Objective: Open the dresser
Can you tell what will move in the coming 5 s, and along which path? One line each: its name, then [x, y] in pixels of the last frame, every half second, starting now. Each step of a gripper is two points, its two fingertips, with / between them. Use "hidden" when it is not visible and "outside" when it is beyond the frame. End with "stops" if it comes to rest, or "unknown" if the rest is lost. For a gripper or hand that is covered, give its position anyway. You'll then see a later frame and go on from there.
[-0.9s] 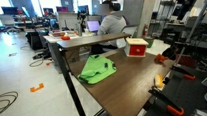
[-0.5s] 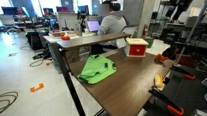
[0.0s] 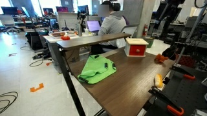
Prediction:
gripper: [165, 29]/[156, 29] [156, 40]/[146, 42] [150, 46]/[139, 47] [145, 50]/[135, 51] [144, 52]/[133, 53] [141, 54]/[136, 55] [138, 55]/[137, 55] [139, 54]/[135, 55] [141, 52]/[132, 53] [141, 51]/[131, 51] [143, 50]/[132, 50]

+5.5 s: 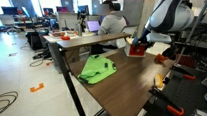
red drawer with wooden knob: [136, 49] [136, 49] [136, 49] [136, 49] [136, 50] [138, 51] [138, 52] stops
gripper: [144, 50]/[134, 49] [144, 51]/[134, 51] [140, 53]/[136, 53] [139, 53]/[136, 53] [139, 54]/[136, 54] [141, 56]/[138, 56] [142, 57]/[139, 58] [145, 61]/[141, 63] [151, 64]/[142, 68] [151, 57]/[142, 61] [153, 45]/[144, 48]

